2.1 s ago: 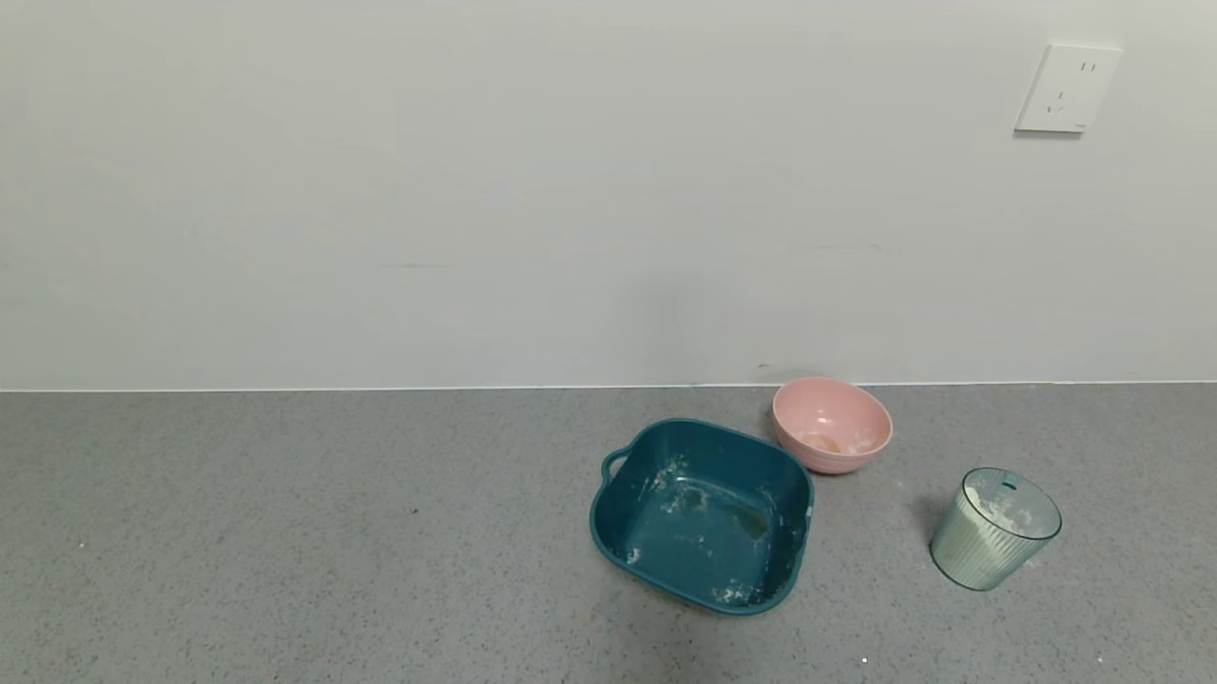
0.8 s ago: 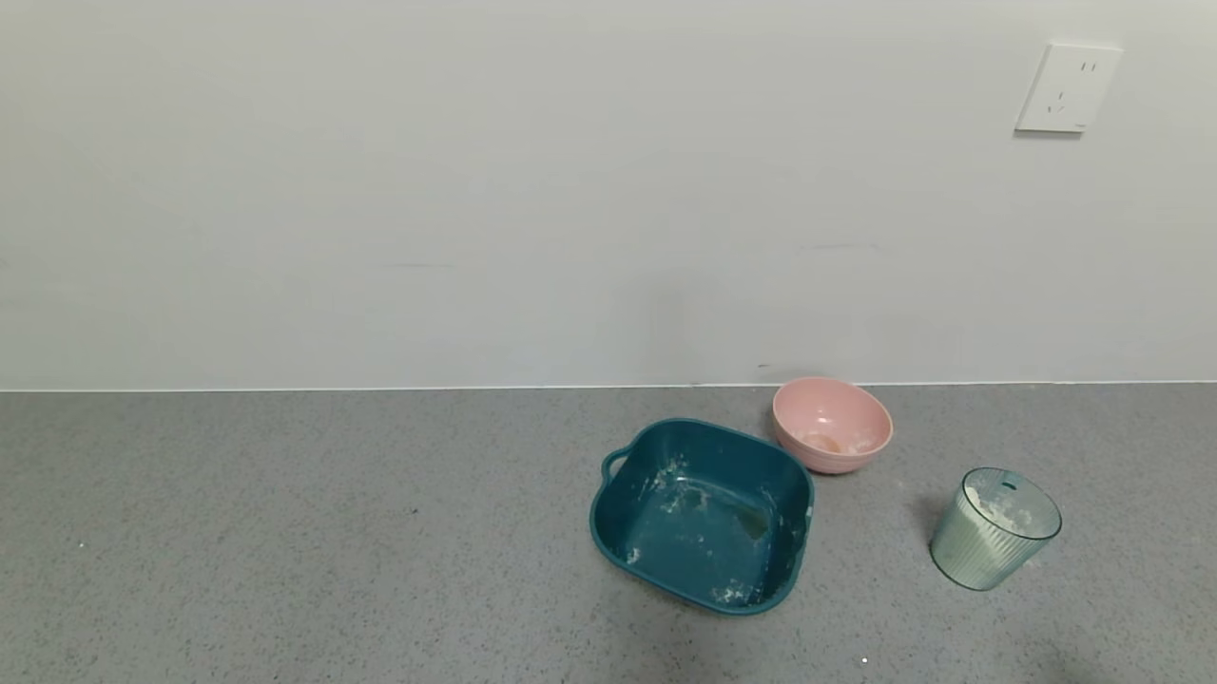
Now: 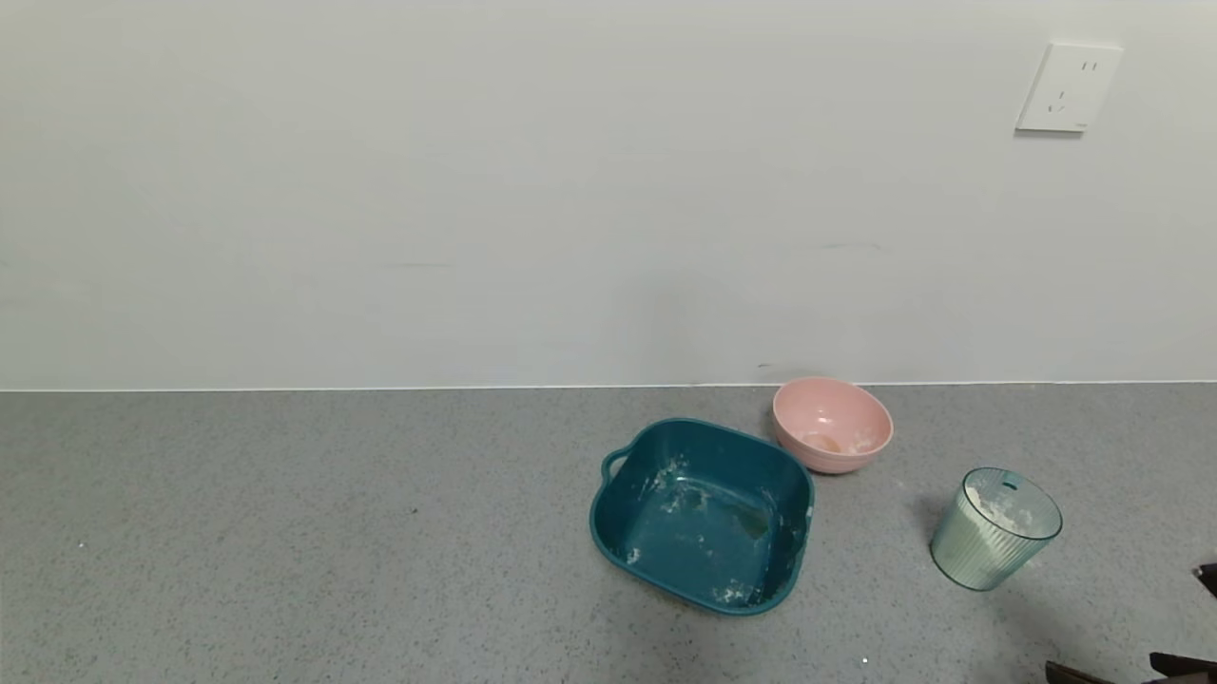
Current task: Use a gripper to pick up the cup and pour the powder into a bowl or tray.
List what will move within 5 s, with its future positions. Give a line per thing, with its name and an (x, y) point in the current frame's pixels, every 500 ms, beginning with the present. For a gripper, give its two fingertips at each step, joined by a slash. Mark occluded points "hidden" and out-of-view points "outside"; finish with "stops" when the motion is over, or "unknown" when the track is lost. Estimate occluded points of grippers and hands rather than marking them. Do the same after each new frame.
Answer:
clear ribbed cup: (995, 528) (995, 528) (995, 528) (995, 528) (995, 528) (995, 528) (996, 527) (998, 525) (999, 503) (1000, 474) (992, 426)
white powder: (987, 538) (987, 538) (987, 538) (987, 538) (987, 538) (987, 538) (988, 536) (990, 534) (993, 513) (995, 484) (987, 436)
robot's right gripper: (1058, 670)/(1162, 661) (1012, 619)/(1108, 612) (984, 608)/(1074, 602) (968, 578)/(1054, 573) (959, 573)/(1043, 567) (947, 555)/(1030, 549) (943, 529)/(1024, 524) (953, 527)/(1017, 523) (954, 508)/(1019, 500) (954, 493)/(1019, 481) (945, 432)/(1013, 416)

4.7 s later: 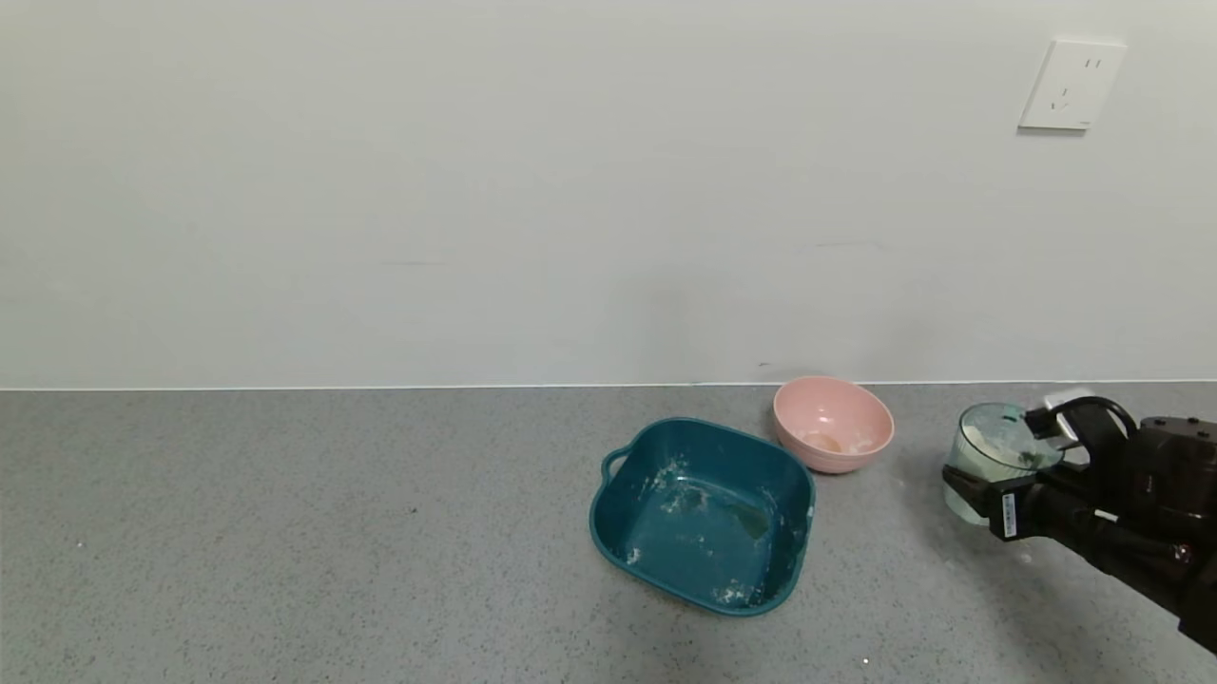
clear ribbed cup: (1000, 462) (984, 394) (944, 364) (902, 336) (871, 339) (841, 344) (814, 349) (792, 354) (780, 357) (773, 359) (765, 361)
white powder: (995, 471) (980, 405) (943, 376) (904, 349) (875, 352) (848, 356) (820, 361) (794, 370) (770, 397) (748, 433) (726, 470)
robot's right gripper: (954, 470)/(1020, 457) (936, 408)/(1005, 389) (924, 370)/(995, 338) (882, 366)/(946, 318) (842, 375)/(892, 313) (827, 373)/(858, 303) (822, 383)/(834, 312) (811, 385)/(804, 316) (785, 382)/(764, 320) (781, 393)/(750, 337) (780, 387)/(749, 331)

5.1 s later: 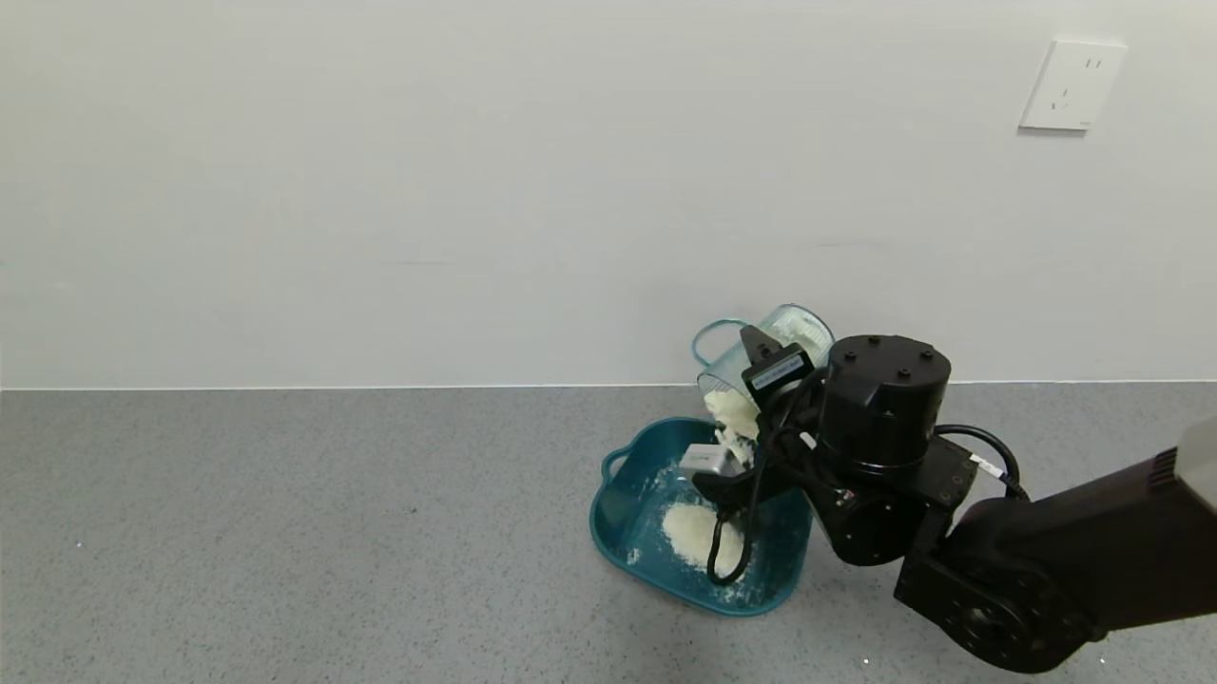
clear ribbed cup: (764, 361) (780, 364) (811, 374) (846, 380) (878, 374) (907, 372) (942, 401) (993, 428) (1002, 443) (988, 489) (979, 509)
white powder: (723, 475) (718, 504) (708, 535) stops
robot's right gripper: (781, 387)/(750, 332) (784, 392)/(774, 328) (818, 393)/(832, 324) (840, 414)/(881, 346) (867, 420)/(940, 364) (854, 399)/(937, 358) (874, 424)/(959, 393) (927, 443)/(1012, 421) (943, 443)/(1021, 430) (935, 499)/(1008, 488) (932, 522)/(1003, 512)

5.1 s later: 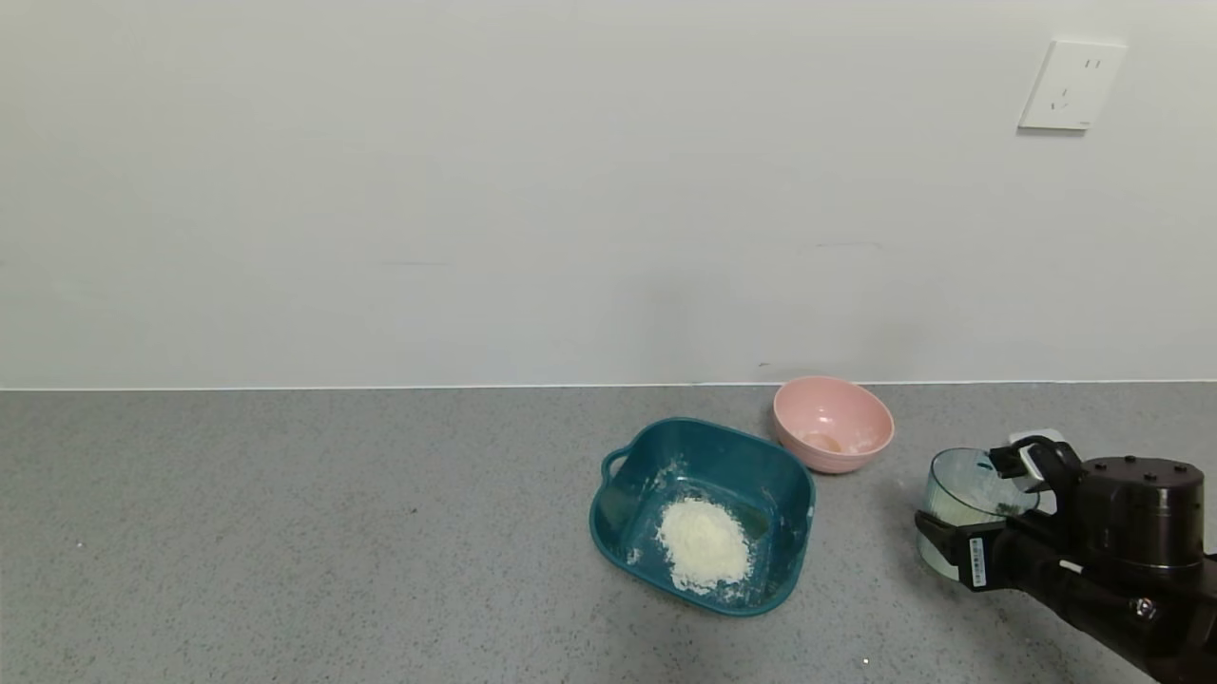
clear ribbed cup: (977, 513) (963, 508) (949, 504) stops
robot's right gripper: (930, 517)/(1000, 509) (918, 511)/(986, 504) (904, 501)/(969, 495) (898, 511)/(970, 502) (898, 513)/(979, 504) (919, 521)/(1007, 509) (942, 517)/(1038, 505) (995, 530)/(1102, 520) (1043, 539)/(1161, 531) (1118, 603)/outside (1208, 682)/outside

